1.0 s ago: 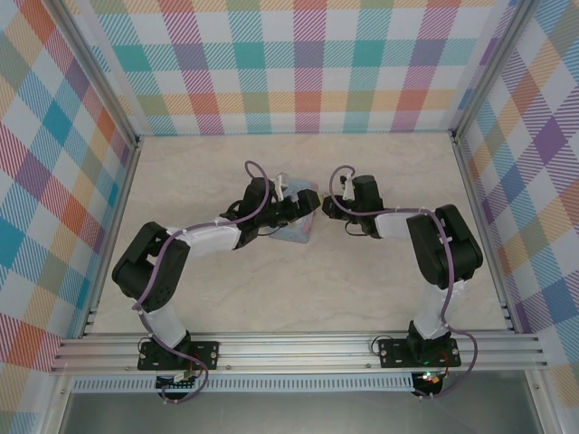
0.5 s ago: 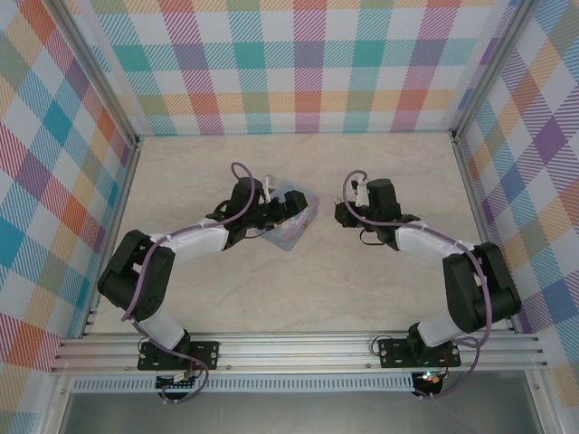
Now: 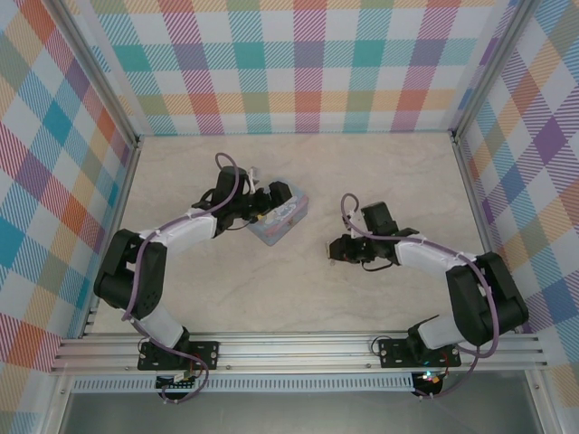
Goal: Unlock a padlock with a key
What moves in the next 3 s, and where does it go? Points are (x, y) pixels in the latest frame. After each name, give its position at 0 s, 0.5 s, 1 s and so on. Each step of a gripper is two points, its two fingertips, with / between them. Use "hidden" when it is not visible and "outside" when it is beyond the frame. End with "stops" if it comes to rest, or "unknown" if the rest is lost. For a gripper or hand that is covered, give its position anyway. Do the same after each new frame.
small blue padlock with key: (330, 252) (325, 276) stops
robot's left gripper: (270, 207)/(290, 195) (245, 188)/(270, 181) (198, 196)/(227, 186) (164, 230)/(195, 218) (174, 224)/(205, 219) (181, 219)/(211, 216) (181, 217)/(211, 214)
robot's right gripper: (331, 251)/(334, 251) (330, 271)/(336, 273) (349, 230)/(375, 233) (388, 216)/(419, 219) (380, 213)/(410, 212) (384, 209)/(414, 208) (384, 209)/(414, 208)

